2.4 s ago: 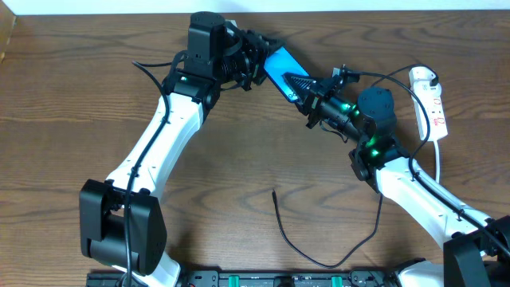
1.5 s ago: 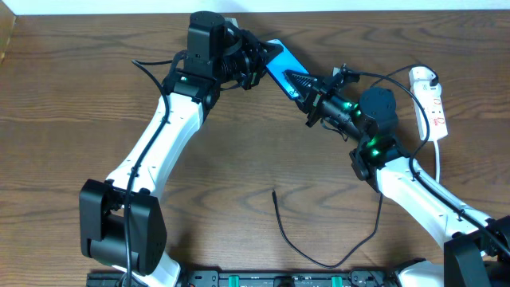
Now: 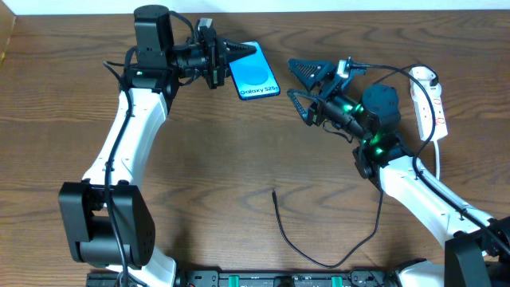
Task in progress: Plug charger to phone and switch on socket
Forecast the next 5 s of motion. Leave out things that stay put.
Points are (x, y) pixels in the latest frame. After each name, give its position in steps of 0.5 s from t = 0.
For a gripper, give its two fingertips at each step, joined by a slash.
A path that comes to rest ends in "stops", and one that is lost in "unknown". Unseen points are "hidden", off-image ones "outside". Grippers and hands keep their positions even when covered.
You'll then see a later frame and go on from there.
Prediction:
blue Galaxy smartphone: (253, 71) (251, 75) (252, 75) (252, 74) (250, 80) (237, 97) (221, 116) (204, 124) (194, 124) stops
robot's left gripper: (254, 51)/(254, 50) (256, 53)/(256, 52) (256, 53)/(256, 52) (256, 53)/(256, 52) (257, 55)/(257, 53) (252, 82)/(253, 81) (227, 104)/(227, 103) (195, 106)/(196, 105) (188, 107)/(189, 106) stops
robot's right gripper: (289, 65)/(289, 90) (283, 76)/(294, 90) (284, 79)/(298, 93) (286, 86)/(300, 102) (285, 97)/(303, 107) (285, 119)/(308, 125) (281, 129)/(316, 127) (266, 161)/(303, 154) (262, 192)/(299, 186) (255, 206)/(290, 198) (265, 208)/(283, 205)

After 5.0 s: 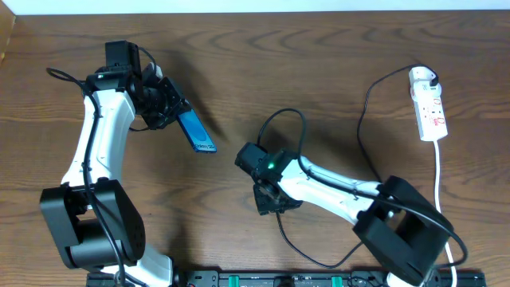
blue Galaxy smartphone: (193, 126) (193, 126) (198, 111) (194, 78) (190, 60) (188, 47) (186, 41) (187, 39) (192, 41) (197, 43) (202, 44)
black charging cable: (352, 172) (352, 172) (340, 161) (326, 143) (322, 136) (319, 130) (315, 127) stops
robot's left gripper: (187, 109)/(188, 108) (187, 109)/(188, 109) (193, 98)/(194, 97) (192, 55)/(193, 54) (184, 29)/(184, 28) (182, 17)/(182, 16) (180, 7)/(179, 6) (187, 6)/(187, 4) (192, 6)/(192, 5) (198, 9)/(198, 9) (202, 9)/(201, 8)
robot's right gripper: (265, 208)/(283, 205) (274, 208)/(274, 208) (255, 178)/(255, 178) (232, 133)/(232, 133) (228, 126)/(228, 126) (223, 112)/(223, 112) (217, 115)/(217, 115) (216, 112)/(216, 112) (216, 112)/(216, 112) (216, 110)/(216, 110) (219, 107)/(219, 107)

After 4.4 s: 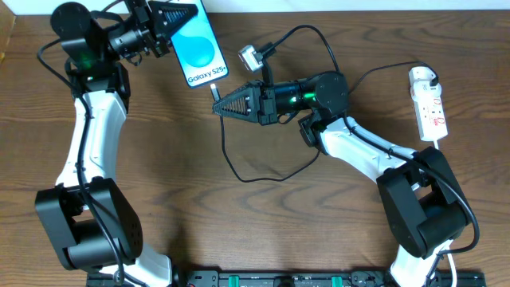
blue Galaxy smartphone: (196, 43) (202, 44) (202, 42) (202, 42) (202, 41) (202, 42) (202, 44) (204, 45) stops
robot's left gripper: (196, 9)/(195, 8) (202, 10)/(202, 9) (200, 8)/(200, 7) (200, 7)/(200, 6) (200, 7)/(200, 6) (200, 7)/(200, 6) (202, 11)/(202, 10) (206, 11)/(206, 10) (208, 12)/(208, 11) (208, 12)/(207, 11) (213, 18)/(213, 17)
robot's right gripper: (216, 110)/(216, 110) (217, 109)/(217, 109) (220, 106)/(220, 106) (220, 105)/(220, 105) (220, 105)/(220, 105) (217, 105)/(217, 105) (218, 107)/(218, 107) (218, 108)/(218, 108) (218, 108)/(218, 108) (218, 103)/(218, 103) (219, 89)/(218, 90)

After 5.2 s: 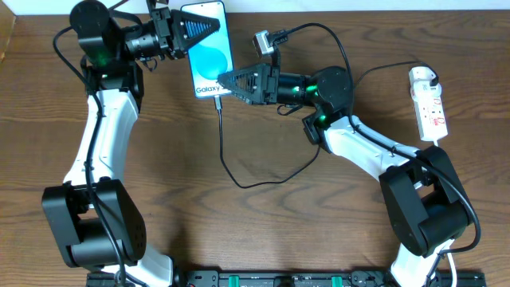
blue Galaxy smartphone: (209, 49) (173, 45) (185, 56) (197, 67) (210, 77) (245, 101) (250, 119) (263, 129) (277, 137) stops
black charging cable: (314, 128) (301, 124) (307, 129) (312, 134) (317, 140) (332, 151) (337, 159) (342, 164) (347, 168) stops
robot's left gripper: (217, 22)/(217, 22) (176, 17)/(176, 17) (167, 17)/(167, 16) (176, 25)/(176, 25) (218, 54)/(218, 54) (252, 81)/(252, 80) (251, 106)/(252, 105) (270, 114)/(270, 113) (283, 123)/(284, 123) stops
robot's right gripper: (222, 81)/(218, 85) (231, 81)/(229, 83) (236, 108)/(250, 117) (272, 112)/(294, 125) (306, 95)/(339, 105) (333, 101)/(372, 111) (335, 102)/(374, 111) stops

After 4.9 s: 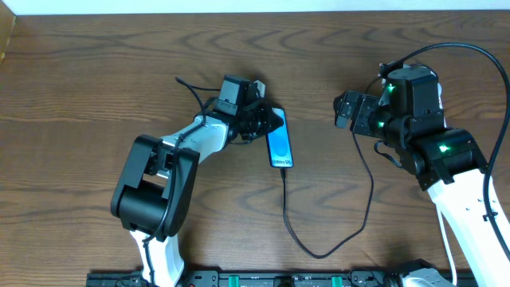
robot's left gripper: (281, 123)/(282, 122) (284, 125)/(285, 124) (283, 130)/(285, 129) (279, 130)/(297, 120) (270, 134)/(293, 121) (254, 134)/(280, 123) (199, 120)/(230, 110) (184, 104)/(219, 95) stops
robot's right gripper: (336, 102)/(376, 110) (337, 103)/(377, 112) (337, 104)/(377, 113) (337, 104)/(377, 113) (337, 104)/(377, 113) (337, 104)/(377, 113) (338, 104)/(378, 113) (338, 106)/(379, 115) (352, 101)/(394, 108) (447, 61)/(497, 77) (417, 72)/(452, 74)

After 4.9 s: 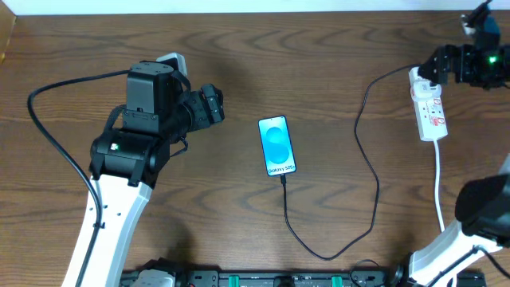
robot's right gripper: (421, 72)/(457, 75) (412, 81)/(444, 82) (417, 80)/(451, 79) (419, 93)/(452, 94) (419, 95)/(452, 97) (420, 89)/(453, 92) (419, 84)/(452, 88) (407, 95)/(436, 101) stops

